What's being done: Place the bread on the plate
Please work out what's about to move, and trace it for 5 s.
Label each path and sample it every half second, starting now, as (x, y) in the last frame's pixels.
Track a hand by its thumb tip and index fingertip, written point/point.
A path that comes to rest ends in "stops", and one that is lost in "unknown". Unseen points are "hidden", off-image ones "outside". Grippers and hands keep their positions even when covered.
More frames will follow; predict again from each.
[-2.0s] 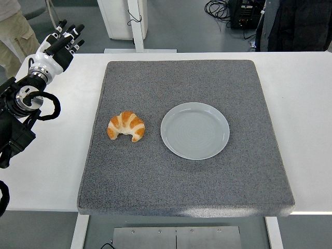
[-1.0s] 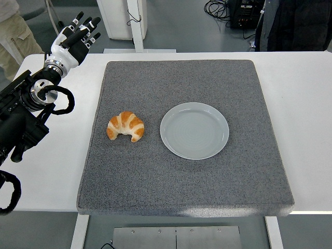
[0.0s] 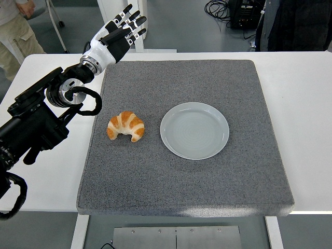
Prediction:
croissant bread: (126, 125) (126, 125) (126, 125) (126, 125) (126, 125) (126, 125) (126, 125) (126, 125) (126, 125) (129, 122) (130, 114)
black and white robot hand: (145, 19)/(131, 6) (145, 34)/(135, 6) (146, 61)/(139, 20) (131, 93)/(134, 41) (121, 119)/(137, 69) (115, 138)/(137, 93) (121, 136)/(139, 92) (123, 140)/(139, 97) (126, 137)/(140, 95) (128, 133)/(141, 102) (131, 124)/(143, 101)

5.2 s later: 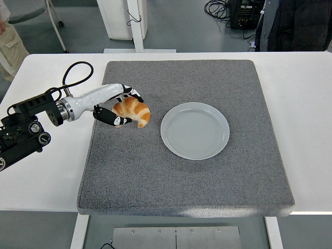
croissant bread: (131, 111) (129, 61) (144, 36) (180, 56) (210, 79) (215, 100) (210, 122) (204, 124) (198, 129) stops
black and white robot hand: (132, 120)/(143, 101) (128, 72)/(143, 51) (142, 49)/(161, 27) (176, 66)/(200, 48) (205, 87)/(229, 73) (211, 108)/(233, 95) (207, 129)/(226, 118) (201, 131)/(219, 120) (196, 136)/(214, 125) (195, 135)/(212, 124) (194, 134)/(216, 115)

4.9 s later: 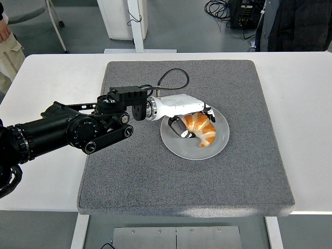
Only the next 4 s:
black and white robot hand: (195, 136)/(215, 121) (187, 124)/(224, 86) (194, 71)/(224, 10) (196, 32)/(199, 0) (178, 16)/(163, 0) (177, 15)/(152, 0) (158, 19)/(133, 2) (147, 23)/(123, 7) (145, 23)/(121, 9)

